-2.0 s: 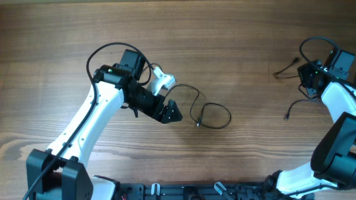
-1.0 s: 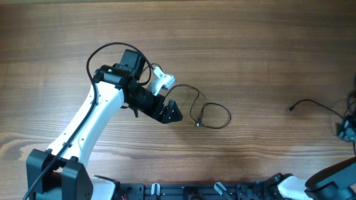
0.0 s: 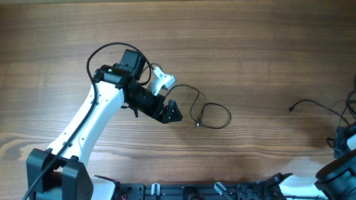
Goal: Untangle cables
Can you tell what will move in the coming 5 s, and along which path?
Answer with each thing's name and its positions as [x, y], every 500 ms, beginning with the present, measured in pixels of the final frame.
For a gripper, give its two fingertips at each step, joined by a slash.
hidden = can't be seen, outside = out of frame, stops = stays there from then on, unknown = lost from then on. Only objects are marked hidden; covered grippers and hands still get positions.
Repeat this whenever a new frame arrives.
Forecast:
thin black cable: [192, 103] [192, 103] [192, 103] [192, 103] [192, 103] [192, 103] [192, 103] [192, 103] [192, 103] [179, 99] [217, 72]
thick black cable: [327, 109] [337, 104] [335, 104] [334, 104] [340, 104] [350, 103] [351, 101] [346, 99] stops
looped black cable: [353, 97] [352, 90] stops
robot's left gripper: [165, 110]/[182, 119] [164, 111]/[182, 119] [166, 107]/[183, 115] [166, 107]/[183, 115] [165, 109]/[183, 116] [165, 108]/[183, 116] [165, 109]/[183, 116] [163, 109]/[182, 117] [128, 73]/[152, 68] [101, 84]/[134, 88] [104, 86]/[136, 88]
robot's right gripper: [341, 147]/[341, 147] outside outside [301, 104]/[302, 104] [303, 107]/[303, 107] [348, 119]/[348, 120] [347, 114]/[345, 121] outside [235, 81]/[257, 84] [176, 111]/[195, 109] [208, 72]/[208, 72]

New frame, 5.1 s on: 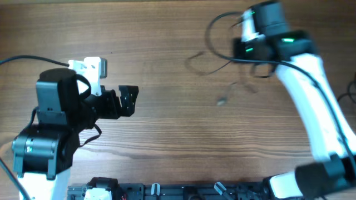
thin black cable: [228, 66] [353, 121] hidden hidden hidden hidden hidden hidden hidden hidden hidden
robot's left gripper: [106, 88]/[137, 89] [110, 89]/[139, 88] [115, 93]/[143, 92] [115, 91]/[144, 90] [114, 96]/[144, 97] [107, 101]/[138, 104] [97, 109]/[131, 116] stops
robot's right gripper: [243, 49]/[243, 49] outside outside [342, 56]/[336, 83] [222, 69]/[240, 69] [197, 121]/[225, 104] [267, 120]/[306, 118] [181, 119]/[212, 85] [217, 57]/[252, 37] [284, 129]/[331, 122] [272, 117]/[308, 114]

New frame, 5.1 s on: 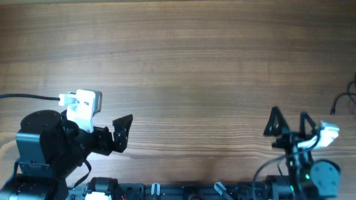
robot's left gripper: [97, 109]/[131, 117] [97, 109]/[131, 117] [97, 109]/[131, 117] [91, 103]/[128, 113] [70, 165]/[108, 175] [109, 94]/[139, 110] [94, 96]/[124, 104] [94, 108]/[120, 104] stops
robot's right gripper: [276, 106]/[302, 111] [241, 110]/[270, 99] [264, 100]/[294, 102] stops

